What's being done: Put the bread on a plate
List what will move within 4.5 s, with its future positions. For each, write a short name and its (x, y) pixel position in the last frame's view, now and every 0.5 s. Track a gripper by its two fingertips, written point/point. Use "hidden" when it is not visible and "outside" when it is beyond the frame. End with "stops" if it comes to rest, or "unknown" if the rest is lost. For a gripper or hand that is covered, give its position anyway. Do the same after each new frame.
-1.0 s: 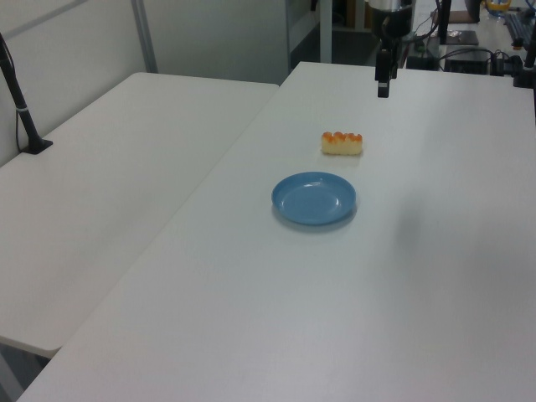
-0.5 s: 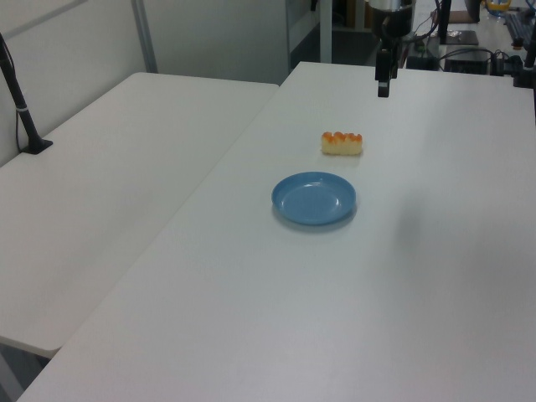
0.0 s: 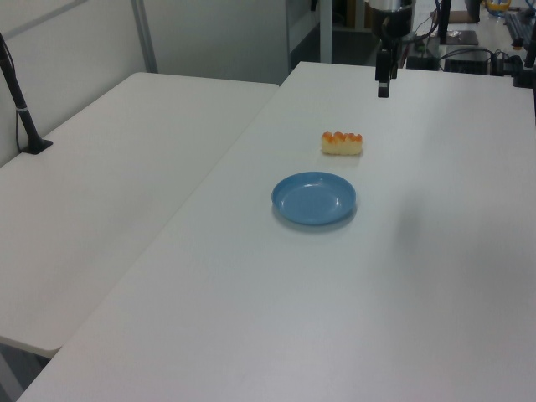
bread roll with orange top: (342, 143) (342, 143) (342, 143) (342, 143) (340, 143) (333, 132) (316, 164) (310, 191) (306, 197) (306, 197)
gripper: (391, 79)/(383, 96) (371, 90)/(365, 108) (352, 109)/(343, 127) (342, 124)/(333, 143) (339, 141)/(332, 155) (330, 132)/(327, 137) (309, 166)/(305, 173) (306, 191)/(300, 202) (308, 175)/(296, 196) (345, 104)/(330, 121)

